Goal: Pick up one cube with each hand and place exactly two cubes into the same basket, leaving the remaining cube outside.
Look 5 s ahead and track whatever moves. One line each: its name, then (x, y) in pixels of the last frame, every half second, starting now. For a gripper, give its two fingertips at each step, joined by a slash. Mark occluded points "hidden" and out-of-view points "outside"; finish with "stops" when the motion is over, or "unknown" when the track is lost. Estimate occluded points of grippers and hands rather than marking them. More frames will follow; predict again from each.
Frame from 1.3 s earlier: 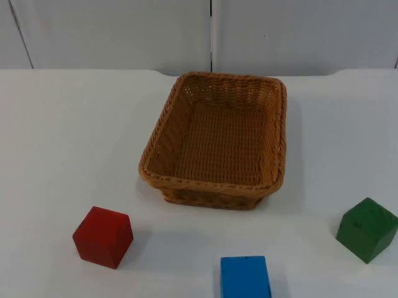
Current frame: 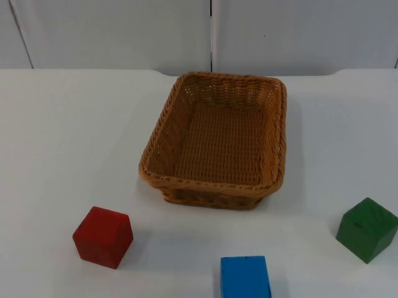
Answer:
robot's left gripper: outside outside outside outside outside/(14, 141) (22, 162)/(85, 179) (64, 189)/(120, 214) (59, 193)/(110, 218) (70, 214)/(118, 238) (75, 228)/(122, 252) (78, 231)/(121, 253)
robot's right gripper: outside outside outside outside outside (390, 199)/outside (373, 218)/outside (362, 212)/outside (356, 243)/outside (353, 254)/outside (359, 250)/(394, 231)

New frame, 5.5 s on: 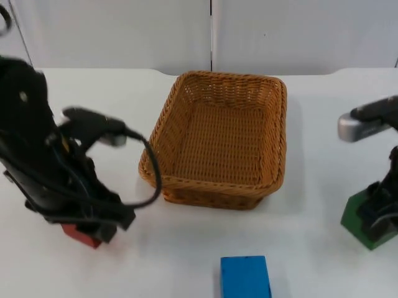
red cube: (86, 217) (63, 140) (39, 119) (39, 121) (73, 111) (108, 101) (141, 108) (175, 126) (193, 139) (200, 148) (207, 158)
green cube: (372, 217) (397, 129) (397, 92) (397, 80) (358, 71) (319, 62) (285, 65) (255, 76) (241, 86) (239, 96) (237, 105)
robot's left gripper: (80, 224)/(107, 237) (53, 151)/(87, 161) (23, 120)/(61, 129) (22, 123)/(59, 132) (51, 118)/(86, 126) (94, 103)/(126, 109) (135, 110)/(163, 118) (175, 118)/(201, 129) (181, 139)/(206, 150) (194, 154)/(217, 167) (194, 157)/(217, 171)
robot's right gripper: (373, 234)/outside outside outside outside outside (324, 60)/(352, 53) (275, 84)/(298, 78) (251, 81)/(273, 76) (235, 101)/(256, 97) (234, 109)/(254, 105) (234, 109)/(254, 105)

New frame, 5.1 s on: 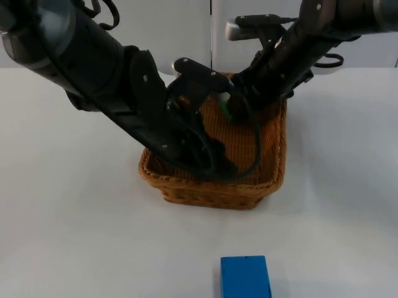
robot's left gripper: (194, 157)/(217, 171) (188, 153)/(223, 174) (192, 78)/(231, 98) (160, 8)/(205, 28) (95, 11)/(144, 26) (50, 12)/(105, 28) outside outside outside outside outside
robot's right gripper: (233, 109)/(254, 105) (229, 106)/(256, 101) (237, 6)/(268, 2) outside outside (336, 14)/(376, 7) outside outside outside outside outside

